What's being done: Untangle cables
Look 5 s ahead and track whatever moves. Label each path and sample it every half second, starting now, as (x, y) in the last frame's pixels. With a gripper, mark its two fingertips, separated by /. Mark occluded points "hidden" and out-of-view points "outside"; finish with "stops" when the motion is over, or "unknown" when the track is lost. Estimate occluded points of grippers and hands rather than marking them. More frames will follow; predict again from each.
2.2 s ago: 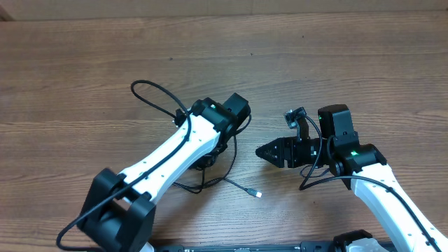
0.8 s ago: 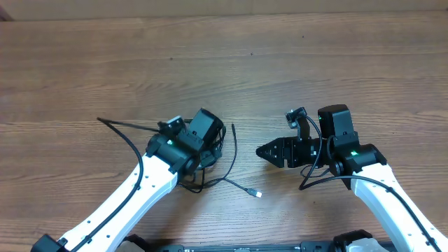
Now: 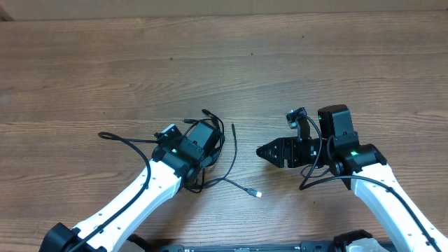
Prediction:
tangled black cable bundle: (209, 155) (209, 155) (209, 155) (211, 156) (213, 156) (216, 156) (220, 158) (225, 161) (229, 164) (233, 167) (236, 169)
robot's left gripper: (176, 171)/(203, 149) (174, 177)/(198, 154) (179, 167)/(194, 152) (178, 168)/(193, 154) (185, 168)/(191, 162) (192, 166)/(192, 166) (209, 157)/(209, 157) (218, 157)/(218, 157) (219, 158)/(219, 158) (220, 161)/(220, 161) (223, 164)/(223, 164)

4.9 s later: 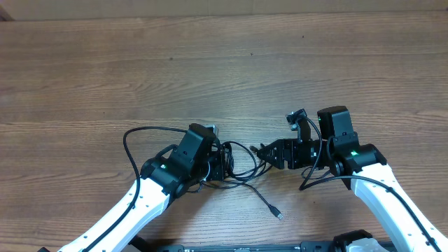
tangled black cable bundle: (235, 169) (238, 169) (245, 168) (246, 168) (246, 169) (246, 170) (245, 170) (244, 171) (244, 167) (245, 154) (250, 154)
robot's left gripper: (223, 164)/(223, 164) (224, 165)/(225, 165) (231, 162)/(231, 162) (234, 159)/(234, 159) (232, 161)/(232, 162) (231, 161)/(231, 161) (229, 159)/(229, 159) (227, 159)/(227, 159) (227, 156)/(227, 156) (231, 144)/(231, 144) (246, 150)/(246, 150)
robot's right gripper: (260, 154)/(273, 152) (260, 154)/(273, 152) (260, 154)/(273, 151) (260, 154)/(273, 151) (259, 152)/(273, 149) (259, 152)/(273, 149) (259, 152)/(273, 149) (259, 151)/(272, 149) (256, 139)/(264, 138) (258, 137)/(268, 137) (263, 132)/(275, 132)

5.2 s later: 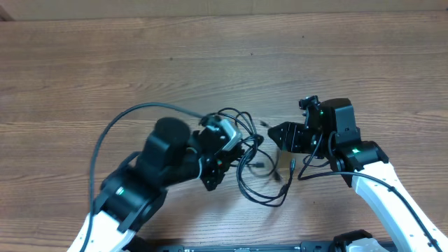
tangled black cable bundle: (252, 155) (228, 146) (226, 143) (236, 142) (246, 143) (246, 144) (245, 143) (242, 141) (239, 139) (243, 139) (248, 140)
robot's left gripper: (241, 150)/(241, 151) (219, 145)/(219, 145) (214, 138)/(214, 138) (226, 131)/(226, 131) (238, 134)/(238, 135) (238, 138)/(238, 138) (240, 138)/(240, 138) (228, 129)/(228, 129) (231, 129)/(232, 129) (239, 135)/(240, 135) (247, 131)/(247, 132)
robot's right gripper: (272, 133)/(287, 134) (267, 131)/(281, 131) (249, 128)/(253, 117) (250, 124)/(251, 109) (250, 121)/(252, 111) (250, 119)/(252, 110) (250, 120)/(253, 113) (250, 125)/(253, 120) (250, 124)/(253, 119) (251, 116)/(255, 110) (247, 118)/(251, 112)

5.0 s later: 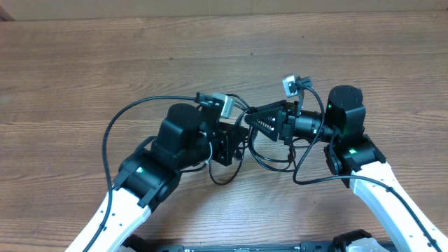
tangled black cable bundle: (248, 139) (247, 143) (246, 146) (245, 149) (242, 136) (239, 127) (237, 123) (239, 125) (229, 127) (217, 128) (228, 131)
robot's left gripper: (245, 131)/(246, 131) (252, 136)/(252, 137) (254, 139)/(254, 139) (243, 137)/(244, 137) (246, 130)/(246, 131) (242, 120)/(242, 120) (244, 121)/(245, 122) (246, 124)/(246, 124) (247, 126)/(247, 126) (205, 111)/(205, 110) (221, 119)/(221, 119)
robot's right gripper: (247, 118)/(251, 112) (251, 110)/(257, 106) (252, 112)/(260, 109) (257, 107)/(263, 104) (254, 114)/(258, 112) (254, 116)/(258, 112) (253, 120)/(256, 113) (250, 122)/(251, 117) (251, 118)/(251, 118) (249, 122)/(249, 122) (247, 124)/(253, 113)

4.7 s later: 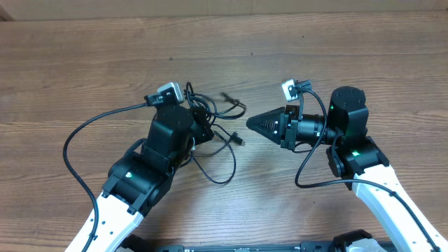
tangled black cable bundle: (211, 129) (239, 133) (244, 132) (245, 131) (243, 130) (234, 127) (243, 134) (246, 136) (241, 133) (232, 130) (238, 134)
robot's left gripper: (203, 109)/(203, 109) (235, 127)/(235, 127) (243, 127)/(243, 127) (246, 127)/(246, 127) (236, 120)/(237, 120) (220, 112)/(221, 112) (238, 124)/(238, 124) (245, 128)/(245, 128) (226, 121)/(226, 121) (220, 120)/(220, 120) (236, 126)/(236, 126)
robot's right gripper: (249, 123)/(249, 122) (248, 121)/(254, 110) (250, 120)/(253, 114) (250, 118)/(250, 118) (250, 122)/(250, 122) (247, 132)/(247, 132) (246, 129)/(252, 115) (251, 120)/(251, 120) (250, 122)/(250, 122) (248, 127)/(252, 120) (247, 125)/(256, 113)

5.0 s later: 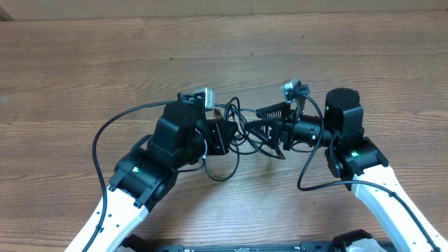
tangled black cable bundle: (238, 134) (238, 134) (238, 134) (238, 134) (238, 135) (239, 135) (240, 135) (242, 135) (246, 137) (245, 136) (242, 133)
robot's left gripper: (236, 126)/(236, 126) (236, 126)/(237, 126) (236, 126)/(237, 126) (236, 126)/(236, 126) (235, 128)/(236, 128) (236, 127)/(236, 127) (240, 125)/(240, 125) (240, 128)/(240, 128) (245, 131)/(246, 131) (244, 129)/(244, 129) (227, 119)/(227, 119)
robot's right gripper: (247, 125)/(256, 113) (247, 126)/(257, 113) (247, 126)/(257, 113) (247, 126)/(258, 114) (247, 128)/(256, 116) (247, 131)/(250, 123) (245, 132)/(249, 123) (244, 128)/(250, 118) (248, 122)/(256, 114) (250, 121)/(250, 121) (247, 124)/(247, 124)

